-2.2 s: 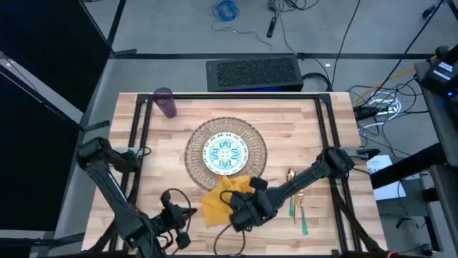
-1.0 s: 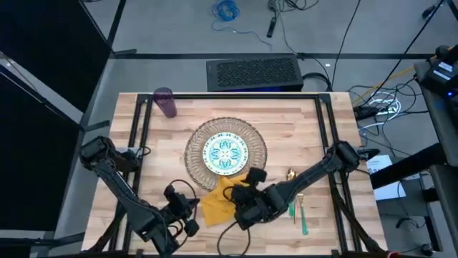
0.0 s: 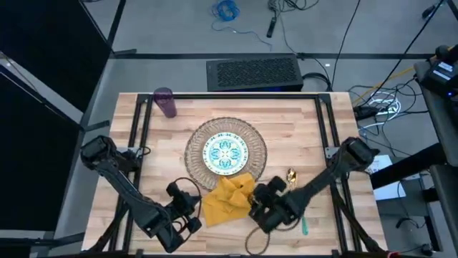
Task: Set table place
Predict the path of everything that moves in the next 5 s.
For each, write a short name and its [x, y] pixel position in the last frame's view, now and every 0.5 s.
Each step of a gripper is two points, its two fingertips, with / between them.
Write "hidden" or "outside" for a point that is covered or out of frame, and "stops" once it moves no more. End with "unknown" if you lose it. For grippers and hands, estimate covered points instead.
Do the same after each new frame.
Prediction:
left gripper: [200, 196]/[201, 198] [202, 193]/[203, 196] [204, 191]/[205, 193] [206, 193]/[207, 195] [207, 196]/[209, 199] [208, 197]/[209, 199] [210, 203]/[211, 205] [214, 191]/[218, 197] [221, 185]/[225, 196] [226, 174]/[229, 185] [231, 174]/[232, 185]
right gripper: [248, 201]/[255, 190] [245, 197]/[249, 187] [241, 193]/[243, 184] [231, 194]/[232, 190] [225, 193]/[226, 191] [224, 188]/[225, 186] [246, 163]/[248, 161] [253, 194]/[255, 178] [252, 210]/[251, 199] [253, 217]/[254, 205] [253, 219]/[255, 206]

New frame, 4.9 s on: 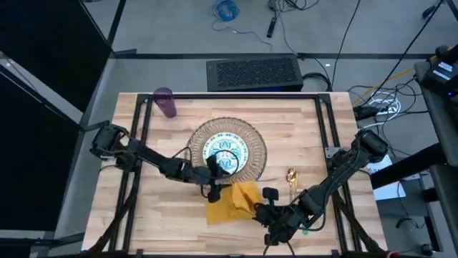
yellow cloth napkin: [233, 202] [233, 202] [232, 201] [232, 200] [231, 198] [230, 193] [229, 188] [229, 188] [229, 196] [231, 204] [231, 207]
left gripper: [230, 174]/[232, 185] [235, 175]/[230, 186] [228, 176]/[225, 184] [222, 177]/[221, 181] [214, 175]/[214, 177] [205, 169]/[205, 171] [197, 162]/[197, 165] [195, 164]/[195, 166] [198, 179]/[198, 181] [201, 194]/[201, 196] [203, 203]/[203, 205]
right gripper: [253, 219]/[255, 206] [253, 219]/[255, 206] [251, 211]/[253, 203] [250, 204]/[251, 200] [247, 194]/[248, 192] [241, 181]/[243, 178] [236, 167]/[237, 165] [236, 169]/[238, 167] [241, 187]/[242, 185] [246, 207]/[247, 205] [248, 217]/[249, 215]

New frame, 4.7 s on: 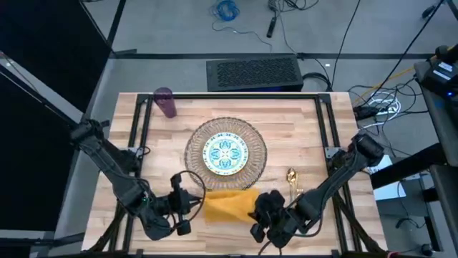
left gripper: [203, 198]/[203, 200] [203, 206]/[203, 208] [203, 214]/[203, 216] [203, 213]/[203, 215] [203, 206]/[203, 209] [202, 195]/[202, 198] [201, 186]/[201, 190] [200, 182]/[200, 186] [201, 181]/[201, 185] [202, 181]/[203, 184] [204, 183]/[205, 186]
right gripper: [248, 215]/[249, 213] [248, 218]/[249, 216] [248, 221]/[250, 219] [250, 217]/[252, 214] [249, 207]/[251, 205] [247, 194]/[248, 192] [243, 185]/[245, 182] [240, 183]/[242, 180] [242, 185]/[244, 181] [247, 190]/[251, 184] [252, 197]/[260, 188]

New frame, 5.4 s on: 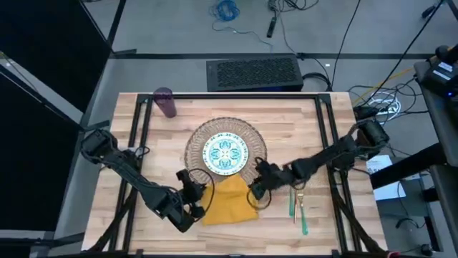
right gripper: [248, 187]/[255, 179] [243, 181]/[247, 173] [241, 179]/[244, 171] [239, 179]/[241, 171] [236, 183]/[238, 175] [235, 187]/[238, 177] [236, 188]/[239, 183] [240, 190]/[242, 186] [246, 191]/[248, 189] [250, 191]/[251, 189] [248, 182]/[249, 180]

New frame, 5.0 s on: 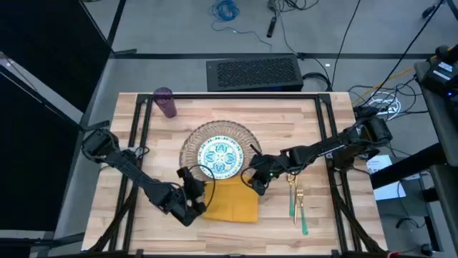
yellow cloth napkin: [230, 200] [230, 195] [230, 196] [230, 191] [230, 187] [232, 187] [232, 193] [231, 204] [233, 208] [233, 204] [233, 199]
left gripper: [205, 181]/[206, 183] [206, 175]/[207, 178] [206, 173]/[206, 176] [204, 166]/[205, 168] [202, 158]/[203, 161] [202, 159]/[202, 162] [200, 173]/[201, 175] [200, 200]/[200, 202] [202, 204]/[202, 206] [201, 193]/[201, 195] [201, 180]/[201, 182]
right gripper: [248, 182]/[249, 180] [246, 177]/[247, 175] [242, 180]/[244, 177] [245, 169]/[246, 167] [248, 159]/[249, 156] [251, 160]/[252, 158] [252, 175]/[253, 173] [251, 200]/[252, 198] [250, 201]/[252, 199] [249, 190]/[250, 188] [249, 178]/[250, 176]

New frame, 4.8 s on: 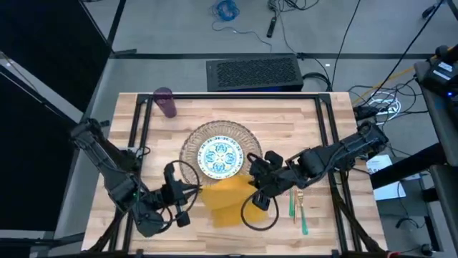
yellow cloth napkin: [233, 201] [233, 195] [233, 186] [231, 183] [230, 180] [230, 180] [230, 180] [230, 181] [230, 181] [230, 185] [229, 188]
left gripper: [201, 186]/[201, 188] [201, 171]/[201, 174] [201, 148]/[203, 151] [194, 145]/[198, 151] [195, 172]/[200, 183] [217, 218]/[218, 232] [218, 219]/[220, 231] [220, 224]/[222, 234] [221, 230]/[222, 234] [219, 231]/[221, 235] [218, 232]/[219, 235]
right gripper: [248, 184]/[249, 182] [251, 169]/[252, 167] [245, 145]/[247, 143] [243, 146]/[245, 142] [253, 188]/[256, 178] [256, 214]/[257, 202] [253, 216]/[253, 204] [254, 223]/[254, 212] [253, 221]/[253, 215] [253, 223]/[253, 218] [252, 225]/[252, 221]

